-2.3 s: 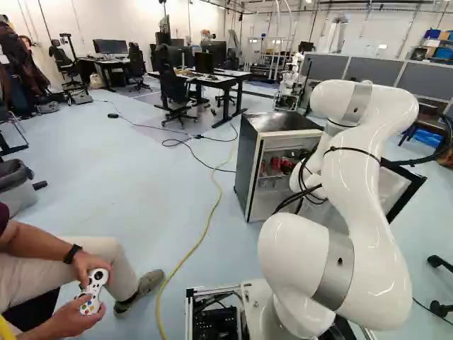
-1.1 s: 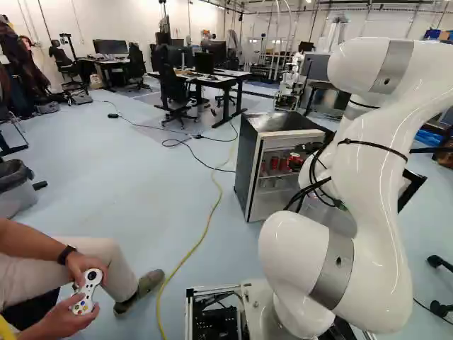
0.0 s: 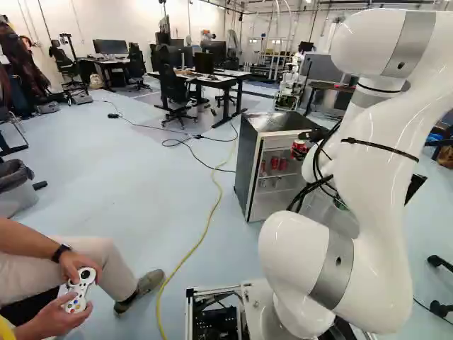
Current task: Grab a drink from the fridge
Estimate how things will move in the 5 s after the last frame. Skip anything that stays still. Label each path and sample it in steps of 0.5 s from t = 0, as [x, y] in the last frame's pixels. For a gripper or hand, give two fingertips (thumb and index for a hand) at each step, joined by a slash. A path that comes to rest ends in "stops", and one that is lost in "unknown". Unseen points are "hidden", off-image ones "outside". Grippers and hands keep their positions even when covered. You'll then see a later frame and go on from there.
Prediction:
red soda can: [298, 150] [299, 144] [301, 139] [301, 136] [302, 132] [301, 128] [301, 126] [300, 125] [301, 123] [301, 121] [300, 119]
robot's right gripper: [293, 148]/[301, 148] [294, 142]/[303, 142] [295, 136]/[304, 136] [296, 135]/[305, 134] [297, 131]/[306, 130] [296, 127]/[305, 126] [294, 126]/[303, 124] [296, 123]/[304, 122] [297, 122]/[306, 121] stops

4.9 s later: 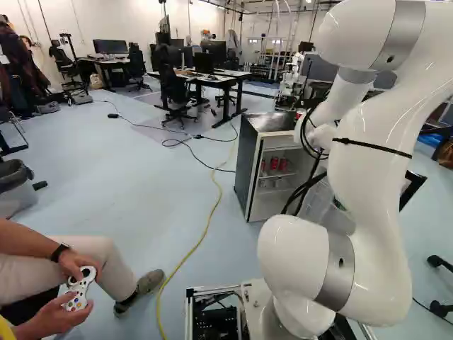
red soda can: [300, 119] [298, 118] [296, 118] [295, 118] [294, 118] [294, 118] [293, 118] [292, 119] stops
hand on the left: [75, 294]/[91, 302] [77, 293]/[91, 302] [73, 284]/[92, 300] [72, 280]/[92, 299] [70, 283]/[92, 299] [71, 284]/[92, 299] [72, 285]/[92, 299] [73, 288]/[91, 299] [74, 295]/[91, 299] [75, 301]/[91, 299] [76, 299]/[91, 300]
hand on the right: [80, 278]/[98, 279] [80, 279]/[98, 279] [80, 279]/[98, 278] [85, 275]/[98, 278] [82, 278]/[98, 278] [81, 279]/[98, 278] [80, 280]/[98, 278] [79, 280]/[98, 278] [76, 280]/[98, 278] [74, 280]/[98, 279] [71, 281]/[97, 280]
robot's right gripper: [296, 120]/[304, 119] [293, 119]/[302, 119] [291, 118]/[299, 118] [290, 117]/[298, 117] [290, 117]/[298, 118] [290, 117]/[298, 117] [289, 116]/[297, 117] [288, 118]/[296, 119] [287, 121]/[295, 121] [282, 121]/[302, 122] [281, 123]/[305, 125]

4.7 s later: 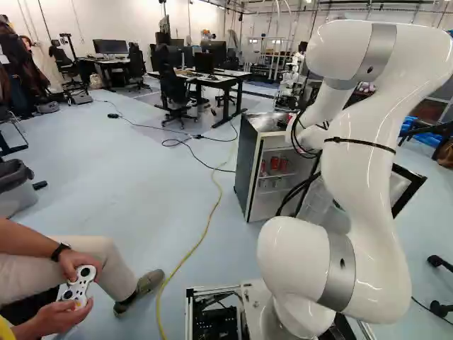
hand on the left: [75, 303]/[91, 299] [75, 296]/[92, 300] [73, 292]/[92, 300] stops
robot's right gripper: [281, 121]/[304, 123] [282, 125]/[306, 127] [287, 124]/[313, 127] [299, 130]/[328, 134] [312, 134]/[342, 139] [322, 137]/[354, 143] [333, 140]/[367, 146] [344, 142]/[379, 149] [353, 142]/[390, 149] [360, 140]/[397, 147] [365, 139]/[401, 146]

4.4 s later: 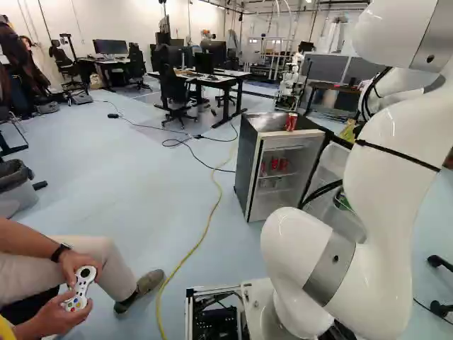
robot's right gripper: [359, 140]/[396, 147] [364, 139]/[401, 146] [369, 140]/[405, 147] [374, 142]/[409, 149] [378, 145]/[413, 151] [381, 148]/[417, 155] [382, 152]/[418, 159] [381, 155]/[416, 162] [379, 158]/[413, 165] stops

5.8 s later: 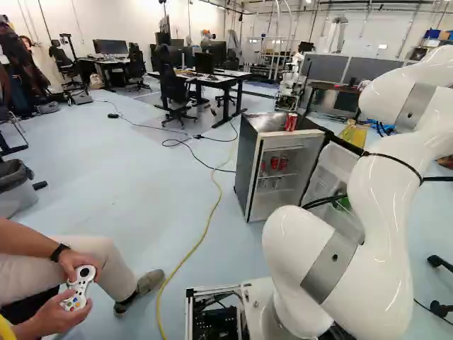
black mini fridge door: [353, 195] [349, 196] [344, 197] [338, 197] [332, 198] [325, 198] [319, 198] [311, 197] [305, 197] [301, 195] [296, 194]
robot's right gripper: [377, 163]/[413, 172] [375, 166]/[412, 174] [372, 168]/[410, 177] [368, 170]/[406, 180] [362, 173]/[401, 182] [354, 174]/[393, 184] [345, 175]/[383, 184] [336, 176]/[374, 185] [326, 177]/[364, 184] [316, 175]/[352, 181] [307, 171]/[341, 175]

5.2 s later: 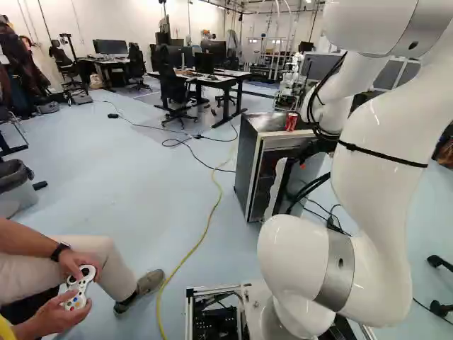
black mini fridge door: [294, 193] [291, 191] [289, 189] [288, 188] [287, 186] [287, 185] [286, 184] [285, 183] stops
robot's right gripper: [304, 169]/[337, 173] [295, 165]/[327, 167] [288, 161]/[318, 162] [284, 157]/[313, 158] [283, 155]/[311, 156] [284, 153]/[312, 154] [285, 152]/[312, 152] [286, 150]/[313, 151] [286, 149]/[313, 149] stops

